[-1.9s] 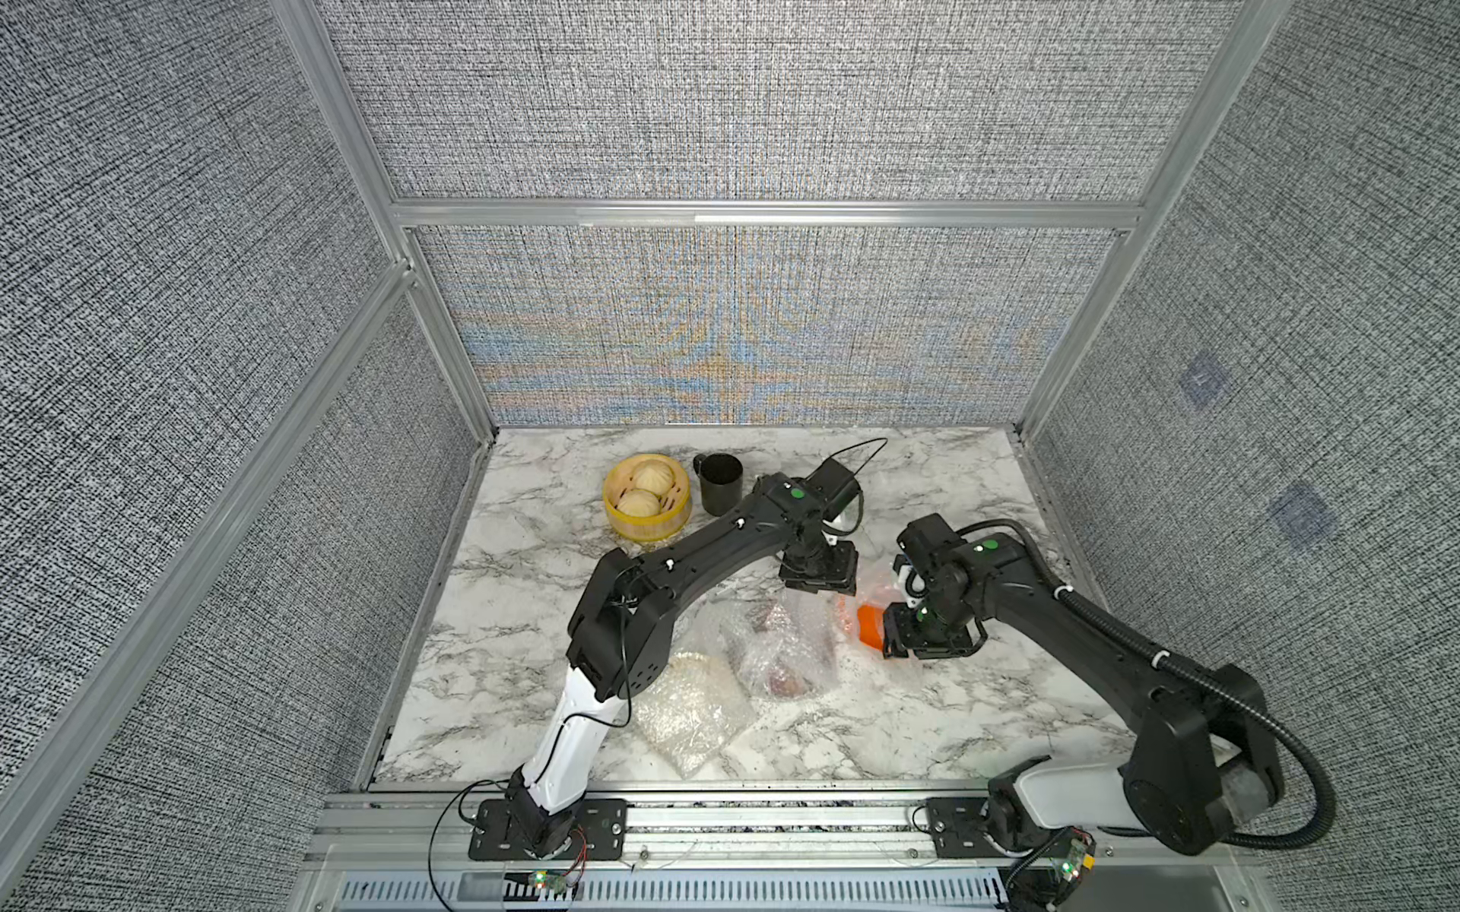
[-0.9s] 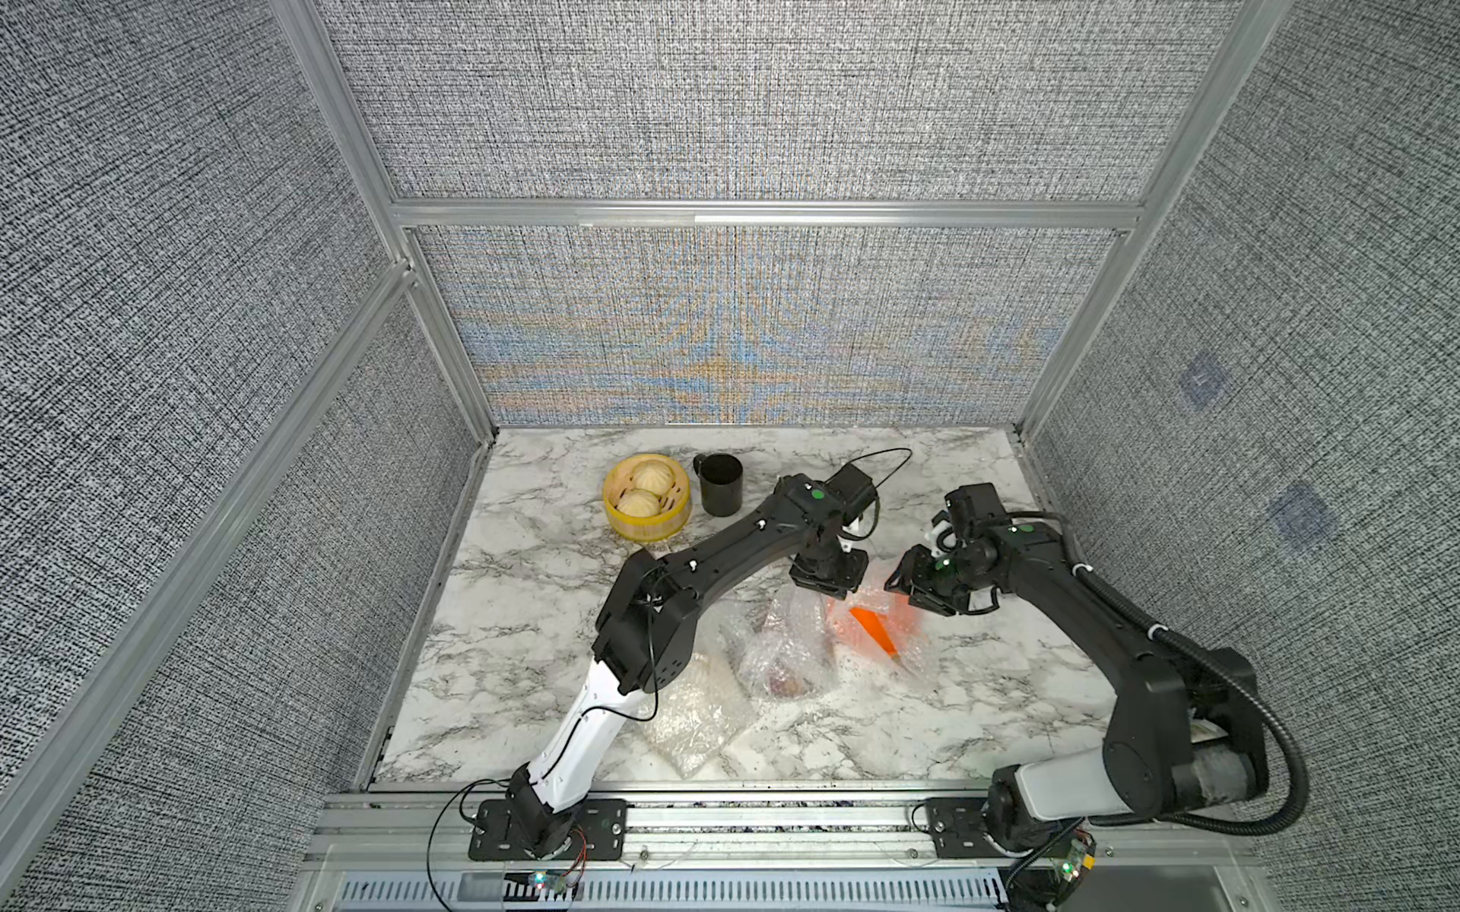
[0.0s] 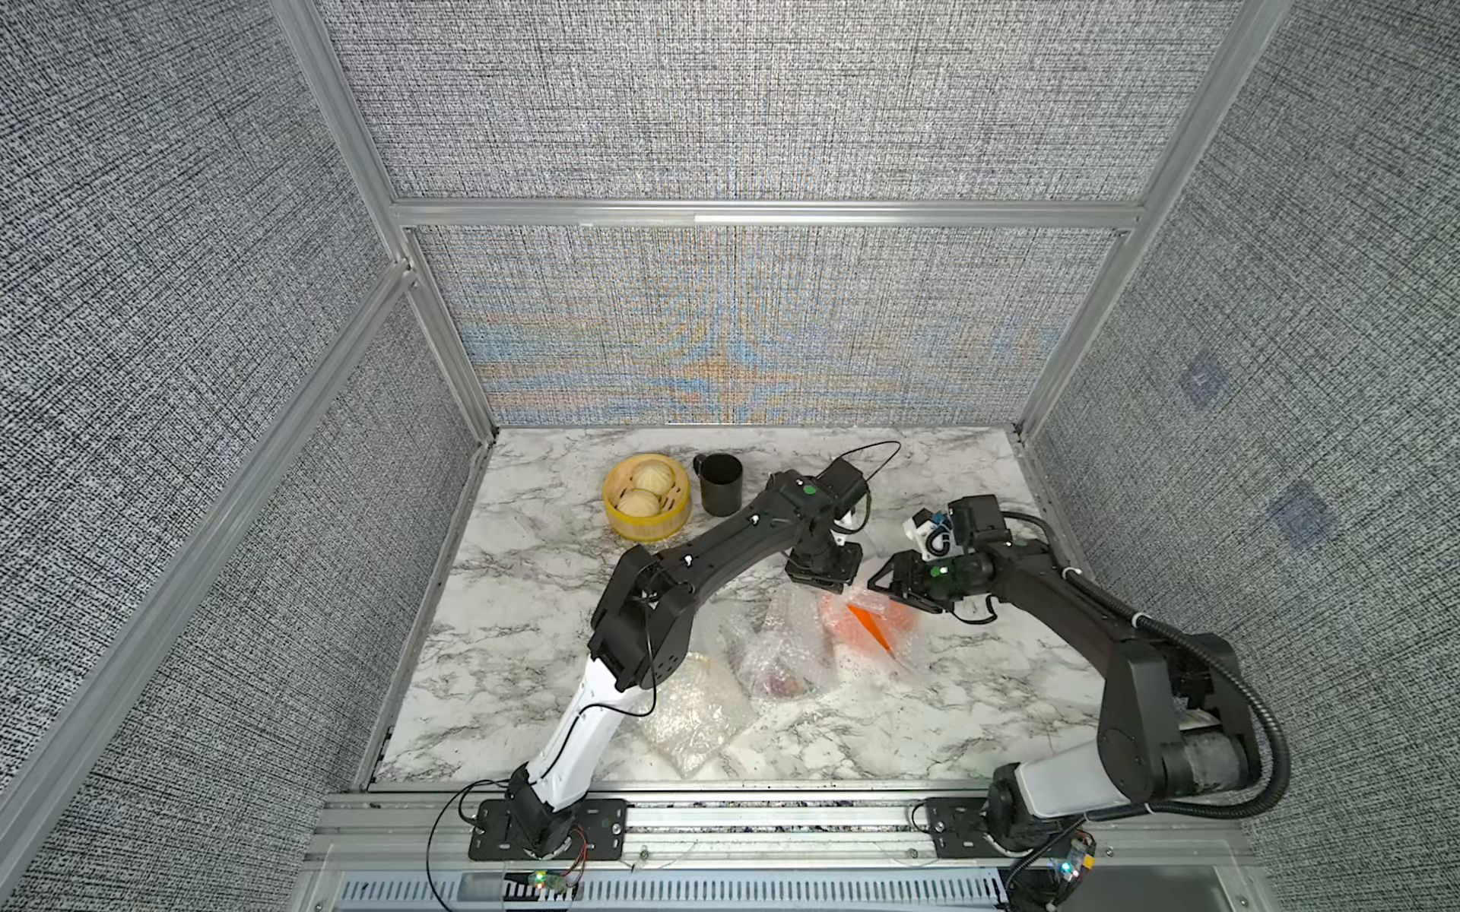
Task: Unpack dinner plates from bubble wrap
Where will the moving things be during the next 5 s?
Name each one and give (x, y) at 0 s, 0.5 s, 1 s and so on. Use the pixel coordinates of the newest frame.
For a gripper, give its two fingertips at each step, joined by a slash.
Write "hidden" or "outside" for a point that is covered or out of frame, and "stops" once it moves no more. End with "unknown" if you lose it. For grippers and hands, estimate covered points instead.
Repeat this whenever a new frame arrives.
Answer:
orange plate: (871, 625) (871, 625) (871, 625) (873, 627) (883, 621) (882, 617) (871, 620) (870, 616) (873, 596) stops
clear bubble wrap sheet: (876, 629) (874, 629) (874, 629) (875, 628) (883, 619) (882, 617) (873, 622) (872, 617) (874, 605) (881, 606) (893, 605)
robot's left gripper: (840, 590)/(841, 590) (840, 594)/(841, 594) (838, 598)/(839, 598) (828, 590)/(829, 590) (834, 590)/(834, 590) (836, 590)/(837, 590) (829, 594)/(829, 594) (818, 594)/(819, 594) (809, 570)/(845, 575) (839, 573)/(854, 576) (838, 576)/(840, 577)
robot's right gripper: (869, 585)/(890, 595) (863, 576)/(887, 585) (859, 584)/(875, 585) (892, 593)/(892, 594) (902, 586)/(902, 586) (884, 563)/(907, 561) (884, 599)/(907, 598) (869, 578)/(871, 577) (867, 545)/(867, 545) (865, 540)/(866, 540) (897, 575)/(924, 582)

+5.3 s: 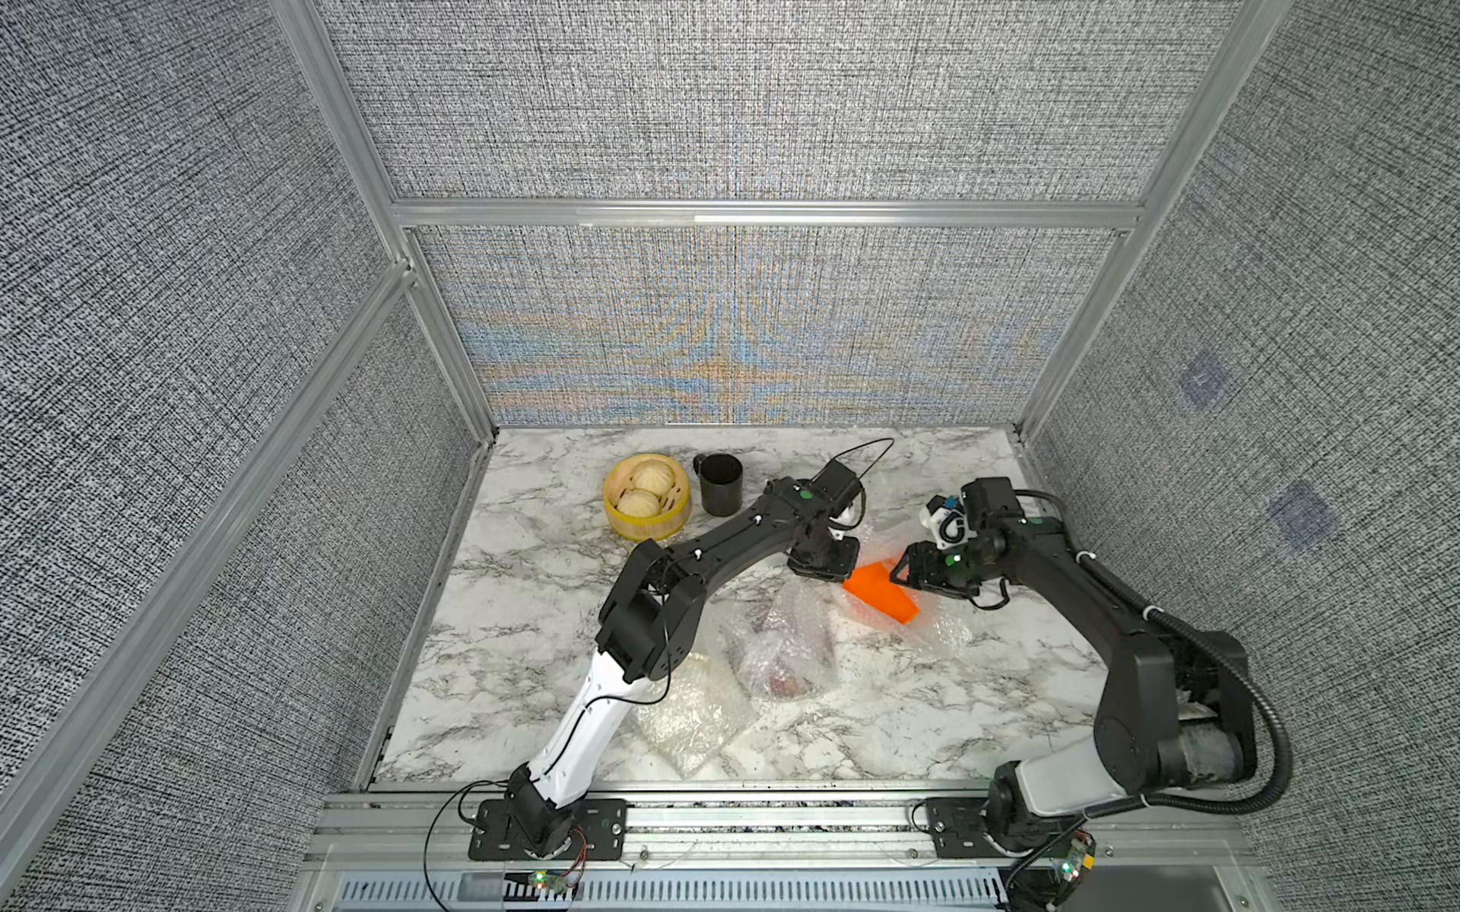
orange plate: (883, 591) (881, 588) (874, 572) (864, 582) (853, 580) (851, 579) (856, 583) (894, 599) (882, 608) (872, 604) (870, 605)
clear bubble wrap sheet: (894, 602) (897, 595) (901, 572) (892, 584) (872, 593) (861, 593) (867, 593) (893, 608) (896, 610) (884, 595) (883, 599)
robot's left gripper: (840, 578)/(842, 578) (837, 576)/(839, 576) (821, 576)/(823, 576) (793, 573)/(827, 571) (792, 527)/(831, 533) (809, 531)/(847, 554) (838, 549)/(839, 550) (886, 541)/(887, 541) (826, 578)/(827, 578) (778, 591)/(781, 590) (784, 525)/(828, 528)
robot's right gripper: (891, 577)/(917, 583) (889, 584)/(915, 576) (955, 569)/(955, 569) (969, 566)/(984, 574) (897, 560)/(919, 569) (888, 594)/(910, 607) (878, 619)/(901, 635) (901, 606)/(926, 623) (890, 608)/(911, 625) (896, 642)/(915, 658) (898, 616)/(919, 631)

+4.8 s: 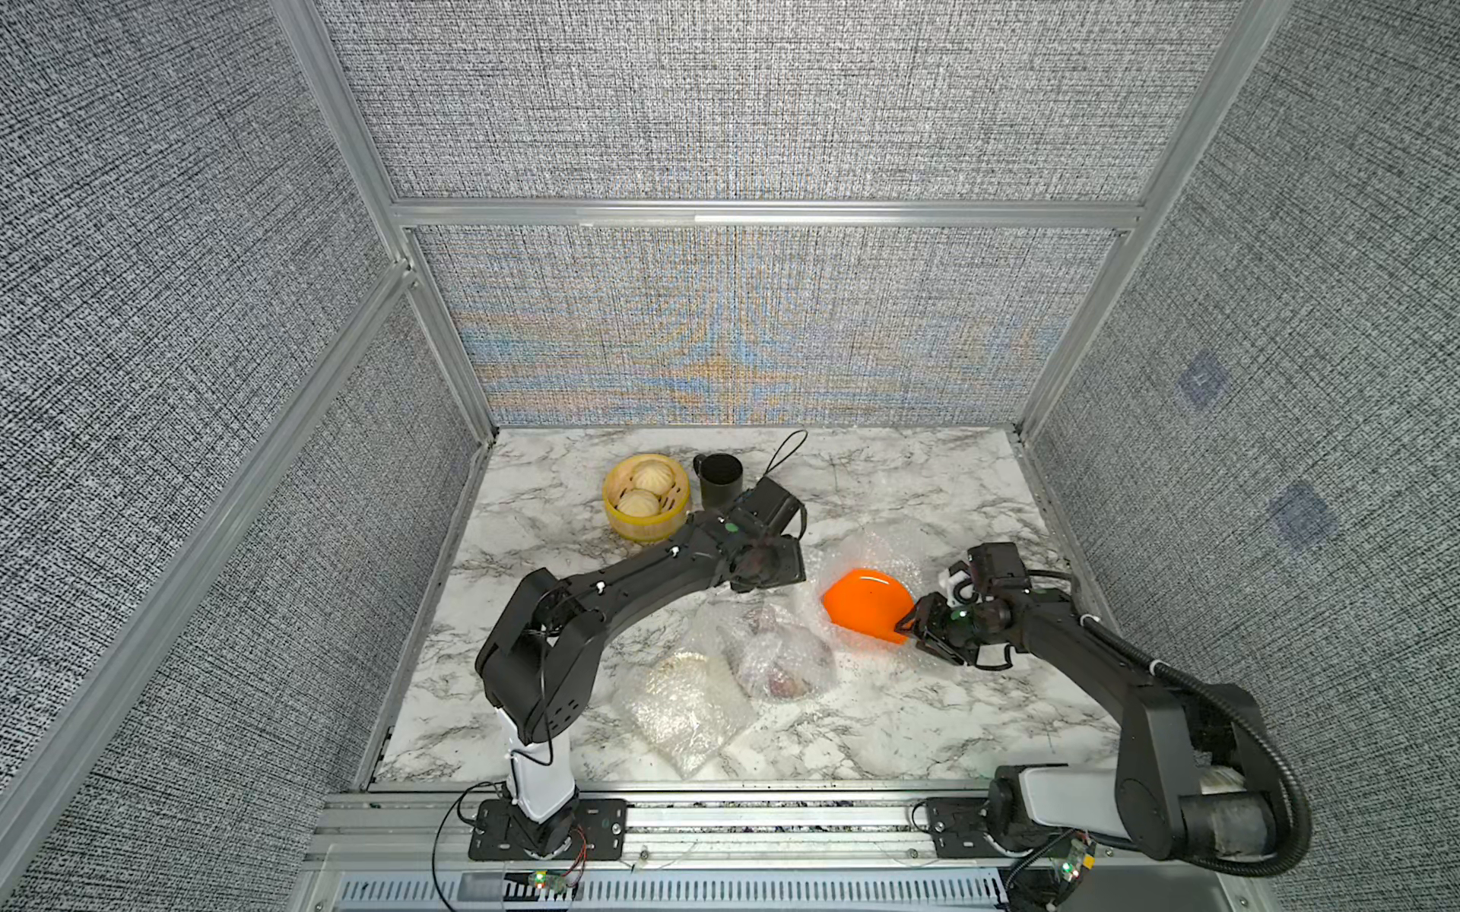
robot's left gripper: (764, 572)/(800, 565) (840, 535)/(880, 555) (827, 555)/(855, 586) (816, 586)/(818, 588) (830, 581)/(831, 582) (829, 577)/(830, 578) (770, 563)/(772, 563) (746, 553)/(791, 556) (757, 561)/(799, 564) (751, 558)/(790, 561) (754, 550)/(792, 552)
robot's right gripper: (896, 628)/(916, 643) (896, 614)/(917, 629) (896, 611)/(916, 626) (898, 614)/(921, 631) (897, 605)/(914, 618) (900, 612)/(916, 626) (903, 611)/(919, 625) (906, 590)/(928, 607) (917, 549)/(952, 573) (893, 537)/(923, 553) (907, 561)/(908, 561)

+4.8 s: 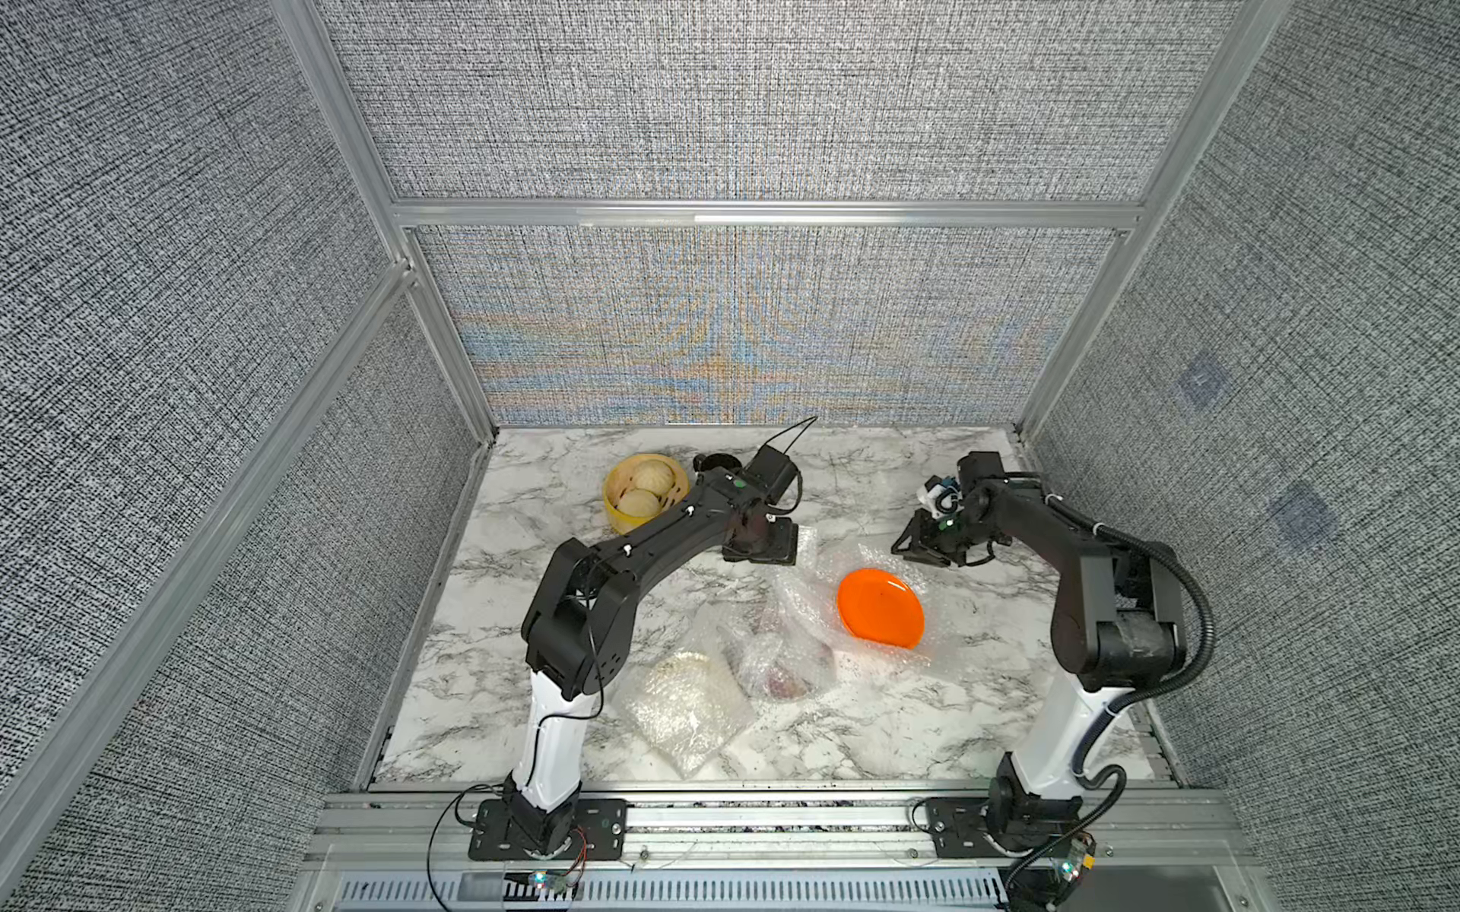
orange plate: (881, 609) (881, 606) (881, 606) (888, 618) (899, 636) stops
clear bubble wrap sheet: (862, 609) (865, 606) (866, 605) (881, 610) (897, 618) (899, 619) (894, 618) (893, 610) stops
robot's left gripper: (751, 554)/(789, 556) (759, 548)/(796, 551) (758, 552)/(795, 556) (784, 533)/(824, 537) (787, 531)/(839, 538) (775, 542)/(827, 547) (817, 538)/(858, 541) (835, 531)/(838, 532) (840, 534)/(842, 534) (842, 527)/(844, 527) (839, 522)/(841, 522)
robot's right gripper: (894, 551)/(904, 556) (915, 559)/(943, 573) (877, 548)/(900, 561) (954, 589)/(954, 589) (910, 585)/(945, 597) (877, 545)/(903, 539) (891, 576)/(910, 570) (915, 568)/(935, 563) (886, 559)/(900, 552) (936, 567)/(936, 567) (905, 559)/(929, 556)

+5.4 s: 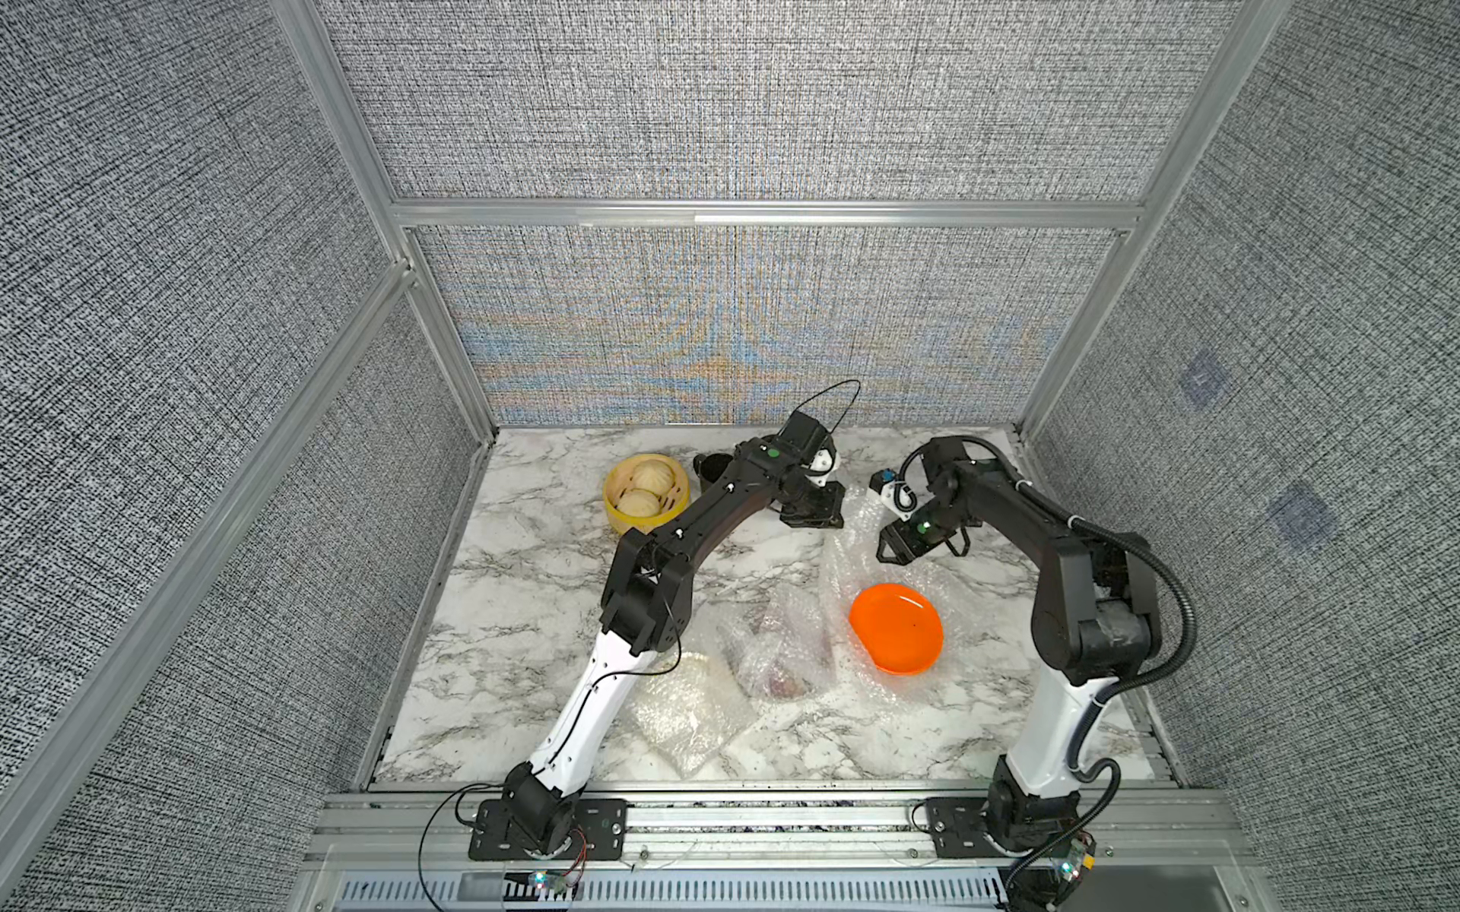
orange plate: (897, 627) (901, 634) (894, 636) (893, 631) (893, 626) (890, 620) (890, 620) (890, 620) (888, 618) (892, 605) (897, 590)
robot's left gripper: (840, 524)/(842, 524) (848, 525)/(849, 525) (834, 526)/(851, 525) (839, 527)/(840, 527) (810, 524)/(820, 523) (776, 527)/(820, 525) (771, 545)/(814, 542) stops
robot's right gripper: (881, 559)/(901, 547) (928, 562)/(930, 562) (907, 552)/(944, 556) (909, 550)/(913, 550) (945, 563)/(971, 573) (904, 597)/(940, 610) (907, 650)/(935, 669) (902, 636)/(925, 654) (910, 640)/(928, 657) (912, 633)/(919, 639) (927, 610)/(928, 611)

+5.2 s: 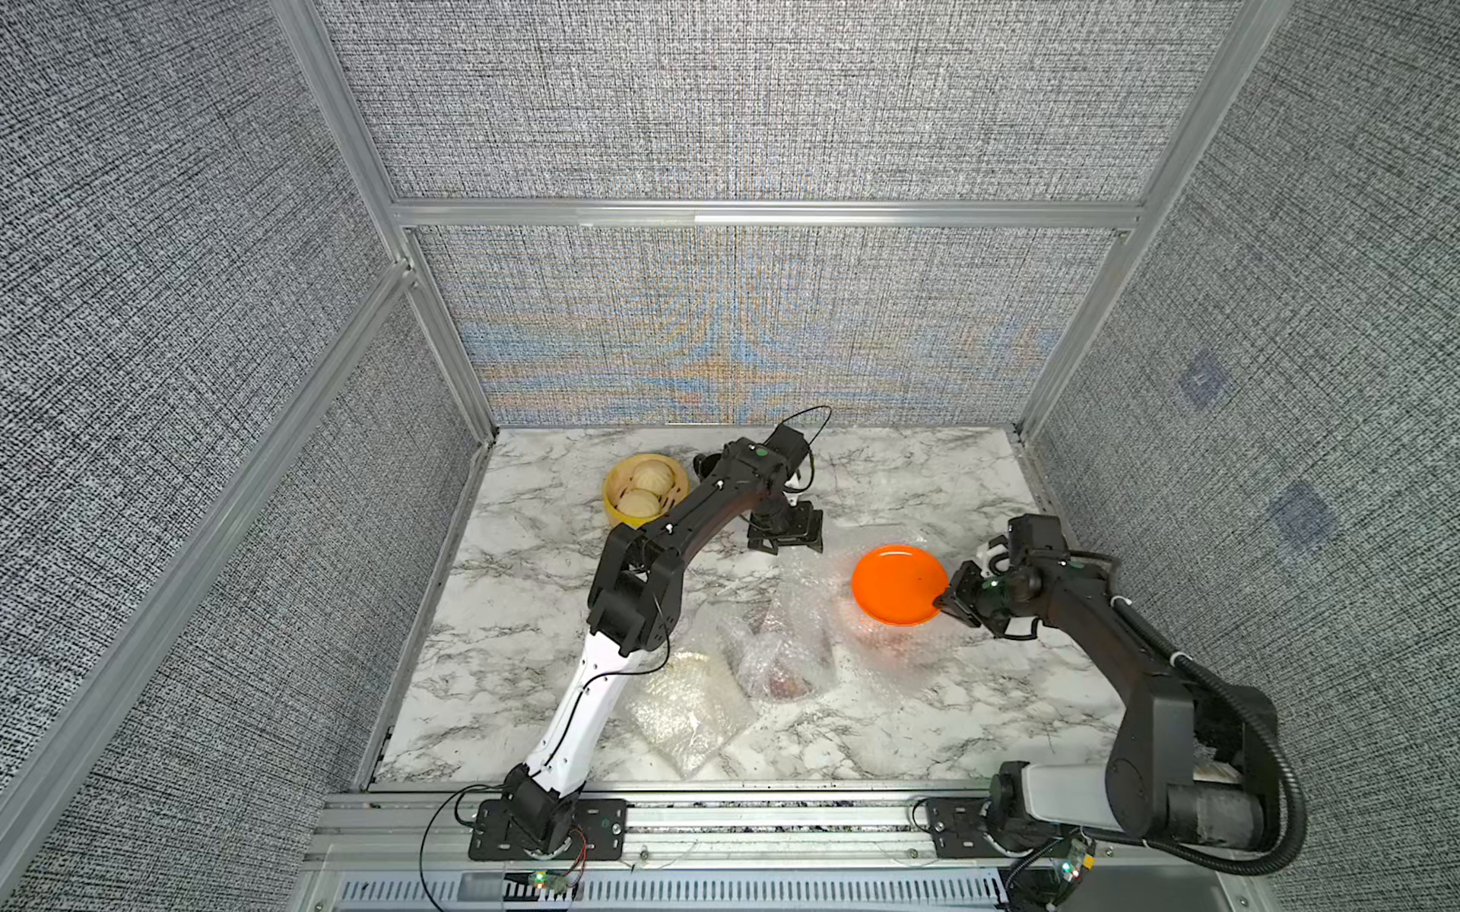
orange plate: (899, 584) (933, 539) (961, 501) (960, 486) stops
clear bubble wrap sheet: (883, 609) (884, 609) (885, 609) (885, 609) (896, 611) (910, 602) (946, 600) (965, 600) stops
robot's left gripper: (779, 551)/(820, 549) (779, 552)/(819, 551) (779, 556)/(820, 555) (785, 552)/(826, 550) (811, 544)/(854, 539) (777, 501)/(828, 493) (729, 548)/(785, 544) (725, 559)/(781, 555) (714, 579)/(771, 573) (692, 647)/(747, 645) (733, 631)/(786, 628)
robot's right gripper: (937, 602)/(938, 603) (967, 546)/(968, 547) (988, 526)/(988, 527) (981, 504)/(984, 509) (980, 472)/(1001, 501) (890, 576)/(910, 600) (957, 585)/(981, 617) (918, 561)/(945, 585) (936, 531)/(965, 551) (823, 666)/(851, 661) (812, 666)/(838, 668)

